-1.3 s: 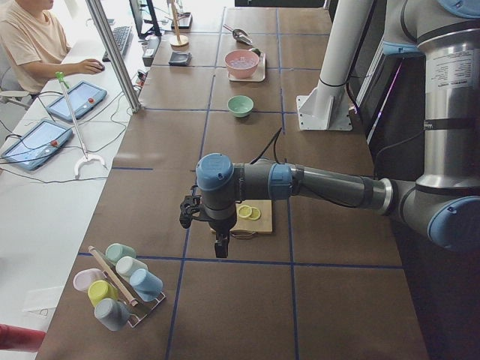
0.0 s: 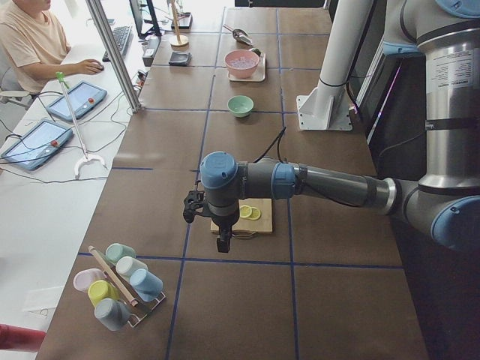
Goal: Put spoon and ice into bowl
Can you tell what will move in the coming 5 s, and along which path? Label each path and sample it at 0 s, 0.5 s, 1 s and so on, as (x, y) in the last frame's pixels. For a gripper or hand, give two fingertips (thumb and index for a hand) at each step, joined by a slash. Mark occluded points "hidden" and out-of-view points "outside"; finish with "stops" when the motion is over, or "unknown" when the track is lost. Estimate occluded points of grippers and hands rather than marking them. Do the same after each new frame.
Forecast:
clear ice cube: (242, 63) (242, 63) (242, 63) (242, 63) (242, 63) (242, 63) (241, 62) (240, 61) (242, 74) (242, 86) (240, 96)
hand on the left: (96, 63)/(104, 67) (96, 63)/(104, 67) (97, 63)/(104, 67) (96, 63)/(104, 67) (95, 62)/(102, 66) (93, 62)/(99, 65) (88, 60)/(94, 63) (83, 57)/(89, 60) (81, 57)/(87, 60) (82, 58)/(88, 61) (85, 60)/(91, 63)
robot's left gripper: (226, 249)/(231, 223) (228, 246)/(233, 220) (226, 246)/(231, 220) (226, 246)/(232, 220) (226, 246)/(232, 220) (226, 246)/(231, 220) (226, 246)/(231, 220) (225, 244)/(231, 218) (226, 229)/(233, 204) (229, 205)/(233, 183) (236, 182)/(234, 163)
robot's right gripper: (252, 10)/(251, 5) (246, 24)/(247, 19) (243, 45)/(244, 39) (243, 58)/(244, 52) (244, 62)/(244, 56) (244, 64)/(244, 59) (243, 63)/(243, 61) (241, 62)/(241, 60) (241, 72)/(241, 70) (243, 90)/(244, 88) (240, 99)/(241, 97)

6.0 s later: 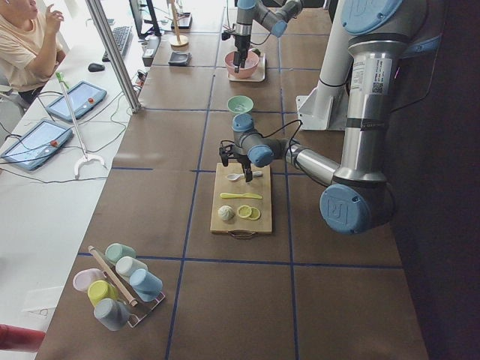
white spoon: (244, 175) (244, 175) (242, 161) (240, 137) (239, 115) (242, 101) hidden hidden hidden hidden (247, 105)
hand on the left: (50, 9)/(61, 13) (39, 9)/(49, 8) (32, 10)/(40, 6) (29, 12)/(35, 6) (25, 14)/(30, 7) (20, 19)/(24, 10) (19, 20)/(23, 11) (17, 21)/(22, 11) stops
robot's left gripper: (249, 182)/(245, 168) (250, 180)/(248, 173) (249, 176)/(248, 173) (246, 154)/(245, 151) (245, 113)/(245, 110) (246, 102)/(246, 99) (244, 103)/(244, 95) (237, 117)/(236, 101) (232, 147)/(234, 129) (208, 193)/(216, 172) (197, 240)/(210, 217)
robot's right gripper: (237, 75)/(242, 71) (237, 67)/(242, 63) (236, 67)/(242, 62) (237, 63)/(243, 59) (242, 53)/(246, 49) (243, 52)/(247, 47) (242, 49)/(246, 44) (242, 30)/(244, 26) (244, 15)/(244, 10) (249, 8)/(247, 3) (254, 6)/(251, 1)

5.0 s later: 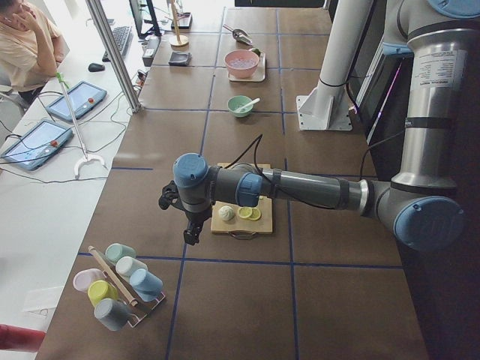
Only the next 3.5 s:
hand on the left: (15, 19)/(21, 10) (15, 18)/(21, 9) (17, 18)/(23, 9) (20, 17)/(27, 8) (23, 16)/(31, 7) (23, 17)/(32, 8) (23, 18)/(32, 9) (21, 20)/(32, 13)
hand on the right: outside outside (108, 25)/(115, 22) (114, 26)/(122, 24) (120, 28)/(129, 25) stops
robot's left gripper: (197, 240)/(210, 217) (204, 249)/(212, 224) (223, 259)/(229, 233) (229, 261)/(235, 235) (219, 252)/(226, 226) (222, 249)/(229, 224) stops

